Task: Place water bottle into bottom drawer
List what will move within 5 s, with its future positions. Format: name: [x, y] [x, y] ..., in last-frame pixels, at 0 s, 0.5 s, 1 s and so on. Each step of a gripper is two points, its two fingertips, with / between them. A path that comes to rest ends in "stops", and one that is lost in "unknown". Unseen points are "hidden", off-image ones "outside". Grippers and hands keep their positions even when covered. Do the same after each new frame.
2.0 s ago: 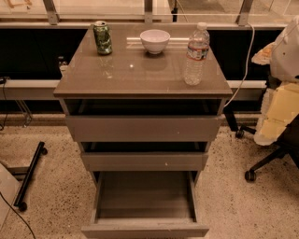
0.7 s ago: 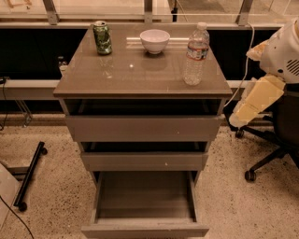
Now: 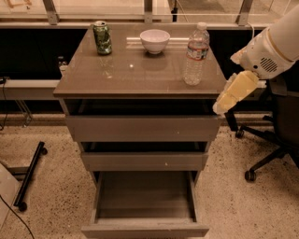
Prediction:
clear plastic water bottle: [197, 55] [197, 55] [197, 55] [197, 55] [197, 55] [196, 55] [195, 55] [191, 51] [189, 48] [182, 63] [171, 91]
robot gripper with yellow fingers: [217, 111]/[232, 58] [211, 105]/[230, 56] [203, 95]/[225, 52] [193, 81]/[217, 48] [184, 68]/[209, 43] [181, 62]/[199, 42] [179, 55]/[189, 41] [177, 51]/[185, 37] [175, 49]/[184, 33] [165, 65]/[176, 48] [155, 94]/[165, 77]

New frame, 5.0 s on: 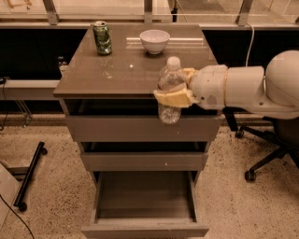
clear plastic water bottle: [171, 91] [163, 112] [160, 121] [157, 133] [155, 146] [152, 158] [151, 170] [154, 179] [163, 186] [171, 191] [176, 190]
robot gripper with yellow fingers: [155, 94]/[165, 77] [148, 113]/[159, 97] [144, 121]/[156, 106] [143, 133]/[154, 118] [141, 144]/[153, 131] [140, 156]/[151, 143] [139, 168]/[151, 156] [143, 176]/[155, 165] [153, 183]/[164, 172] [163, 187]/[173, 177] [167, 186]/[178, 176]

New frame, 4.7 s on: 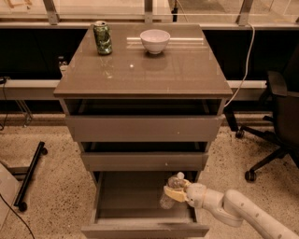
clear plastic water bottle: [173, 191] [177, 189] [176, 188] [171, 188] [167, 188] [162, 188] [158, 189] [155, 190] [153, 193] [153, 197] [152, 198]
robot gripper with yellow fingers: [164, 188]/[175, 178] [169, 185]/[179, 176] [166, 185]/[176, 175] [160, 185]/[171, 174] [156, 184]/[166, 174] [152, 185]/[163, 175] [149, 185]/[160, 176] [146, 187]/[157, 179] [145, 190]/[155, 183] [144, 193]/[155, 186] [144, 195]/[154, 188]

